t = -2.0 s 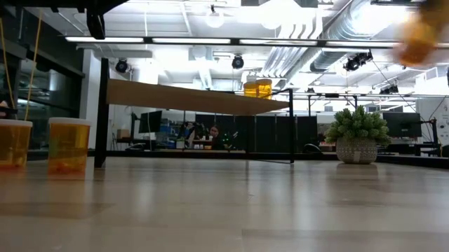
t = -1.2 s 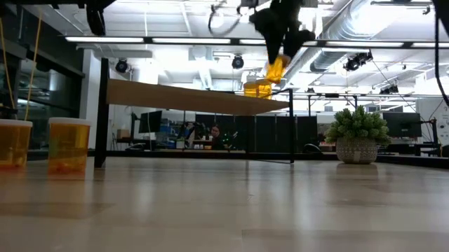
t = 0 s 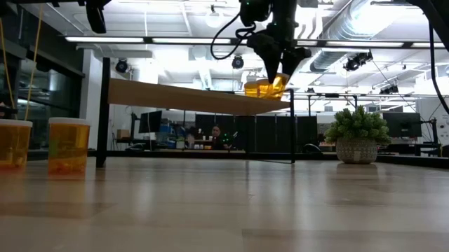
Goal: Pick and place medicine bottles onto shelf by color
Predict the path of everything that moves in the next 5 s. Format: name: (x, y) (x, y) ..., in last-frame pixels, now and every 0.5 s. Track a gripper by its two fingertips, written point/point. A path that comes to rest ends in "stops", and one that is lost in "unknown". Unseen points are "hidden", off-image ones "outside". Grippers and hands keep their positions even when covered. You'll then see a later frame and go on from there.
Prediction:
robot's right gripper: (273, 83)/(285, 85) (269, 84)/(283, 86) (269, 76)/(281, 79) (290, 39)/(300, 46) (288, 65)/(291, 67) (275, 82)/(275, 82) (274, 84)/(274, 84) (291, 5)/(291, 5) outside/(403, 8) outside outside

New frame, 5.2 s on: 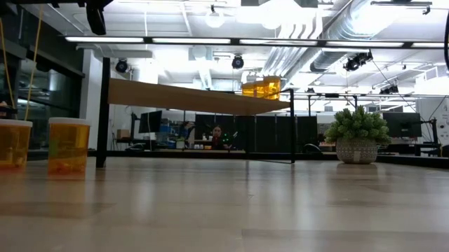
amber pill bottle with white cap: hidden hidden hidden (307, 1) (285, 30) (266, 56) (249, 50) (239, 44) (238, 46) (237, 51) (237, 65)
robot's left gripper: outside outside outside outside outside outside (191, 25)/(191, 25) (223, 38)/(223, 38) (226, 51)/(226, 51) (200, 52)/(200, 52) (179, 3)/(179, 3)
robot's right gripper: outside outside outside outside (270, 14)/(280, 25) (264, 55)/(275, 62) (251, 41)/(260, 53) (237, 36)/(246, 48) (231, 35)/(240, 46) (231, 43)/(241, 51) (226, 71)/(237, 75)

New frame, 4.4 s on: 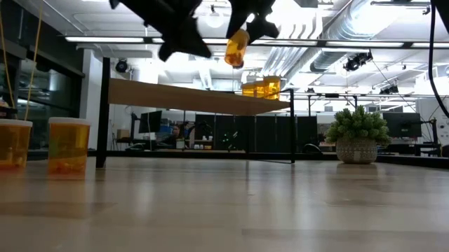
amber pill bottle with white cap: (237, 48) (237, 62) (237, 77) (236, 89) stops
robot's left gripper: (210, 56)/(210, 56) (182, 7)/(182, 7) (180, 3)/(180, 3) (180, 3)/(180, 3) (180, 3)/(180, 3) (179, 0)/(179, 0) outside outside outside (36, 16)/outside (50, 85)/(72, 74)
robot's right gripper: (230, 38)/(239, 49) (224, 64)/(235, 68) (228, 79)/(239, 82) (228, 86)/(239, 88) (227, 86)/(240, 89) (217, 73)/(231, 77) (218, 2)/(224, 17) outside outside outside outside/(244, 0)

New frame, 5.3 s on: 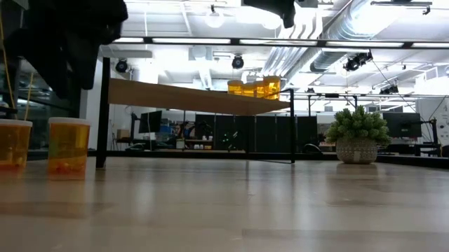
amber pill bottle with white cap: (68, 146) (68, 146) (68, 146) (68, 146) (68, 146) (67, 146) (30, 95) hidden (188, 15) (229, 64) (236, 80)
robot's left gripper: (75, 102)/(98, 95) (75, 115)/(95, 111) (77, 117)/(99, 113) (84, 117)/(105, 113) (76, 135)/(97, 137) (73, 141)/(91, 144) (50, 117)/(56, 111) outside (175, 8)/outside (224, 62)/(229, 60) (232, 76)/(237, 75)
robot's right gripper: outside/(245, 1) outside/(245, 2) outside/(245, 3) outside/(245, 2) outside/(245, 3) outside/(245, 3) outside/(245, 3) outside outside outside outside

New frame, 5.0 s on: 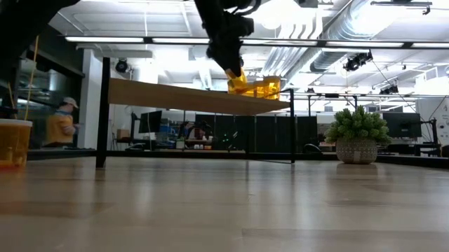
robot's left gripper: (232, 76)/(237, 75) (233, 75)/(238, 75) (234, 72)/(240, 71) (218, 22)/(224, 14) outside outside stops
robot's right gripper: outside outside outside outside (221, 14)/(230, 30) (220, 76)/(220, 76) (225, 84)/(225, 84) (230, 88)/(230, 88) (236, 18)/(236, 18) (237, 19)/(237, 19) (217, 65)/(217, 65)

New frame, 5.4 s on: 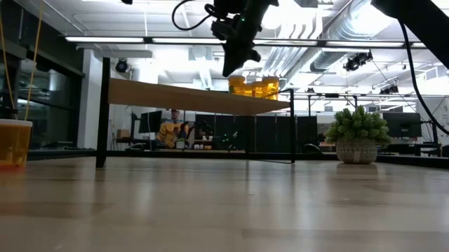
amber pill bottle with white cap: (237, 87) (246, 87) (250, 87) stops
robot's right gripper: (225, 76)/(225, 76) (233, 80)/(233, 80) (237, 81)/(237, 81) (239, 41)/(239, 41) (257, 9)/(257, 9) (251, 47)/(251, 47) (240, 76)/(240, 76) (243, 82)/(243, 82) (239, 82)/(239, 82) (241, 83)/(241, 83) (236, 85)/(236, 85)

